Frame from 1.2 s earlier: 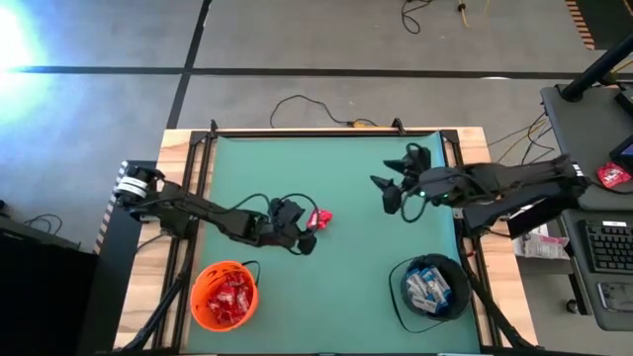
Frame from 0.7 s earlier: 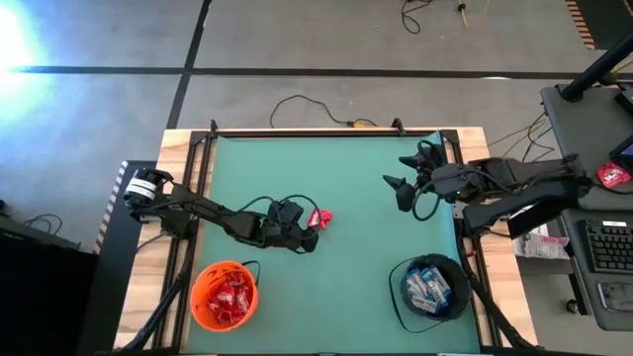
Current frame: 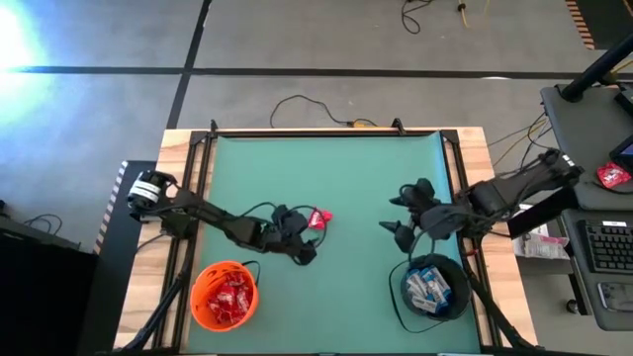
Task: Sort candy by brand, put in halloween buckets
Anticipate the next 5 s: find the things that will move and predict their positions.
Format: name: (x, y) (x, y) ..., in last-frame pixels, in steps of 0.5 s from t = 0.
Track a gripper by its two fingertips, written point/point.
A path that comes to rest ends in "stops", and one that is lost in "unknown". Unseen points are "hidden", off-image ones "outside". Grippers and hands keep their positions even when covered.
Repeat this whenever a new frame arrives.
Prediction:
red candy packet: (319, 219) (317, 217) (312, 221) (284, 246) (227, 290) (208, 306) (215, 303) (222, 300) stops
robot's left gripper: (307, 220)/(319, 237) (317, 212)/(328, 227) (312, 218)/(316, 222) (283, 260)/(283, 262) (221, 300)/(222, 302) (225, 292)/(230, 306) (304, 220)/(313, 231) (313, 201)/(314, 201) (252, 182)/(252, 182) (249, 187)/(249, 188) (251, 193)/(251, 193)
robot's right gripper: (381, 221)/(390, 202) (380, 231)/(390, 213) (388, 228)/(396, 208) (370, 225)/(380, 206) (336, 242)/(348, 224) (339, 247)/(343, 219) (387, 230)/(385, 211) (444, 205)/(443, 204) (423, 171)/(423, 171) (404, 182)/(404, 182) (394, 187)/(394, 187)

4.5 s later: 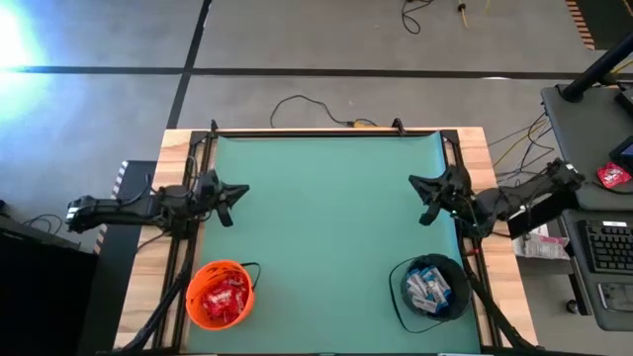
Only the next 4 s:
robot's left gripper: (249, 187)/(249, 188) (251, 193)/(251, 193) (247, 198)/(247, 198) (249, 200)/(249, 201) (251, 211)/(251, 211) stops
robot's right gripper: (404, 182)/(404, 182) (394, 187)/(394, 187) (402, 197)/(402, 197) (398, 208)/(398, 207) stops

